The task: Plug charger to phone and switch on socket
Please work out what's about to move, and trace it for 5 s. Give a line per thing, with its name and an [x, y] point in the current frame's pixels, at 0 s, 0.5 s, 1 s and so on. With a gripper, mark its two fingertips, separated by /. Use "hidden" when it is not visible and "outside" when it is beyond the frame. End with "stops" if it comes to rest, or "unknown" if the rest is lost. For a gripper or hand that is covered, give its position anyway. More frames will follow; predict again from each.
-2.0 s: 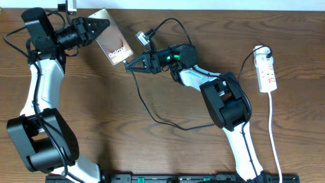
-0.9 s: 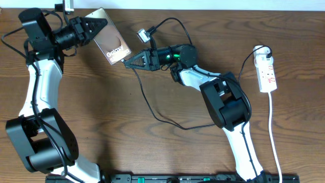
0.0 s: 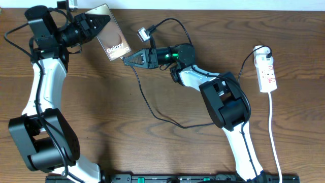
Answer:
Galaxy smartphone: [108, 33] [105, 28] [102, 25] [100, 23] [96, 22] [94, 21] [92, 21] [88, 21] [86, 19] [84, 19] [86, 21]
black charging cable: [200, 126] [197, 123] [195, 121] [192, 119] [189, 117] [188, 116] [187, 115] [185, 114] [186, 115] [190, 117] [210, 127]
robot's left gripper: [109, 18]/[109, 18] [106, 13]/[106, 13] [102, 11]/[102, 11] [98, 9]/[98, 9] [93, 8]/[94, 7] [91, 7]/[91, 6] [90, 6]/[91, 6] [82, 9]/[82, 9] [80, 8]/[80, 7] [76, 0]/outside [80, 2]/[80, 1]
robot's right gripper: [125, 61]/[125, 61] [124, 55]/[124, 55] [124, 49]/[124, 49] [123, 45]/[123, 45] [119, 41]/[119, 41] [117, 39]/[117, 39] [117, 39]/[117, 39] [112, 41]/[112, 41] [113, 41]/[113, 41] [115, 48]/[115, 48] [138, 53]/[138, 53]

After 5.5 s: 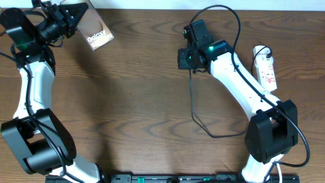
black charging cable: [230, 136] [224, 142] [224, 142] [224, 142] [224, 142] [224, 142] [224, 142] [224, 142] [220, 139] [212, 135] [204, 131]
robot's right gripper: [185, 61]/[186, 61] [180, 62]/[204, 61] [169, 74]/[192, 79] [168, 79]/[187, 86] [176, 79]/[188, 85] [178, 75]/[190, 81] [175, 78]/[185, 83] [179, 81]/[179, 81] [160, 76]/[160, 76] [141, 79]/[141, 79] [131, 73]/[131, 73]

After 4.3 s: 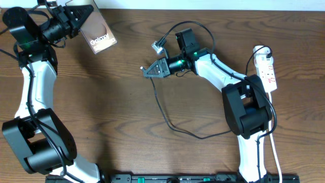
Galaxy smartphone: [92, 25] [92, 26] [93, 22] [101, 20] stops
black charging cable: [214, 135] [207, 135] [198, 123] [193, 118] [192, 117] [191, 115] [189, 113] stops
robot's left gripper: [92, 8]/[92, 8] [92, 9]/[92, 9] [92, 6]/[92, 5] [98, 2]/[98, 1] stops
robot's right gripper: [144, 75]/[144, 75] [135, 79]/[135, 79] [126, 61]/[126, 61] [122, 58]/[122, 58] [121, 53]/[121, 53] [121, 51]/[121, 51] stops

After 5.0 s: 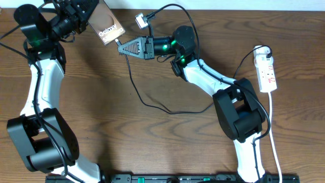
Galaxy smartphone: [101, 18] [100, 18] [103, 19] [106, 20] [103, 23] [102, 24] [102, 26] [88, 27] [85, 28] [97, 42] [114, 69]
black charging cable: [188, 112] [188, 112] [186, 111] [185, 110] [184, 111] [184, 111] [184, 111] [180, 109] [178, 108] [182, 115] [192, 137]
robot's left gripper: [97, 1]/[97, 0] [97, 1]/[97, 0] [101, 1]/[101, 0] [103, 3]/[104, 3] [101, 8]/[101, 7] [103, 8]/[103, 7] [109, 11]/[109, 11] [87, 10]/[87, 10] [84, 11]/[83, 11] [92, 22]/[92, 22] [113, 59]/[114, 59]
robot's right gripper: [119, 50]/[119, 50] [119, 50]/[119, 50] [119, 51]/[119, 51] [119, 54]/[119, 54] [120, 56]/[120, 56] [120, 56]/[120, 56] [121, 46]/[121, 48] [123, 45]/[123, 47] [135, 49]/[143, 58] [157, 55]/[175, 61] [168, 51]/[190, 55]

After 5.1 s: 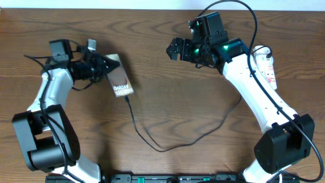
Galaxy smartphone: [118, 75] [123, 89] [122, 94] [121, 99] [121, 102] [121, 105] [121, 106] [122, 107] stops
black charging cable: [194, 142] [200, 150] [200, 150] [202, 152] [203, 153] [203, 154] [205, 155] [206, 156] [207, 157] stops
robot's left gripper: [117, 64]/[117, 63] [122, 80]/[123, 79] [119, 83]/[120, 83] [119, 88]/[120, 88] [121, 94]/[121, 94] [119, 96]/[123, 93] [118, 100]/[124, 95] [114, 104]/[122, 98] [112, 107]/[121, 101] [111, 109]/[120, 103] [111, 111]/[120, 105]

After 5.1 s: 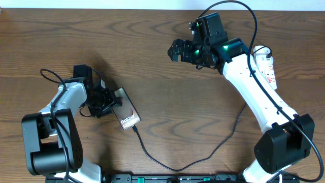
robot's left gripper: [110, 111]/[120, 105] [103, 107]/[120, 97] [92, 80]/[112, 74] [93, 76]/[114, 73] stops
robot's right gripper: [169, 52]/[192, 57] [169, 52]/[192, 57] [170, 53]/[192, 57] [170, 55]/[193, 59] [214, 29]/[239, 35] [305, 26]/[324, 40] [279, 48]/[293, 59] [266, 53]/[282, 63] [259, 57]/[276, 65] [260, 56]/[277, 64] [255, 59]/[271, 67]

